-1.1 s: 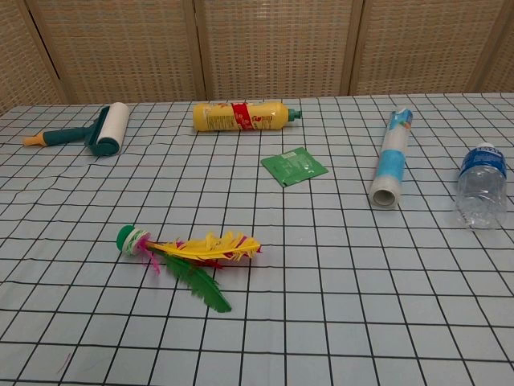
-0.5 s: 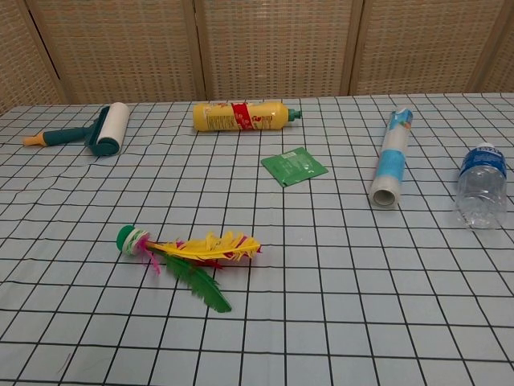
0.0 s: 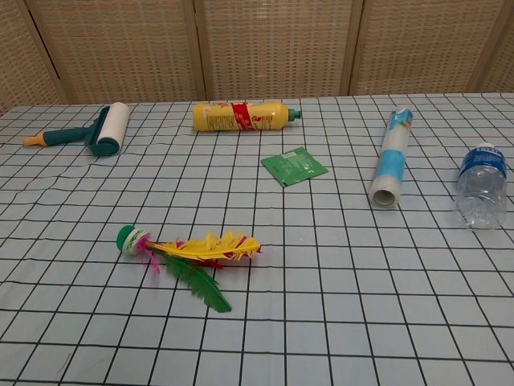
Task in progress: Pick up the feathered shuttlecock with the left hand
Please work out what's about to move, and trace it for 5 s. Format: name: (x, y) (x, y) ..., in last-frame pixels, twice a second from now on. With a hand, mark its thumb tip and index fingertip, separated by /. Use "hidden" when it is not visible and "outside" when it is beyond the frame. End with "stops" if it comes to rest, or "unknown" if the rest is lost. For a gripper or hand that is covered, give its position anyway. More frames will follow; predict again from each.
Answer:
colorful feathered shuttlecock: (190, 259) (190, 259) (190, 259) (190, 259) (191, 261) (190, 259) (187, 252) (185, 221) (176, 172) (131, 163) (115, 182)
left robot hand: outside (76, 212)/(117, 147) (172, 236)/(195, 193) (205, 254)/(218, 223) (205, 264)/(218, 233) (203, 265)/(214, 240) (201, 257)/(208, 239) (198, 222)/(198, 212) (170, 181)/(171, 167) (110, 175)/(118, 159) (92, 191)/(101, 172)

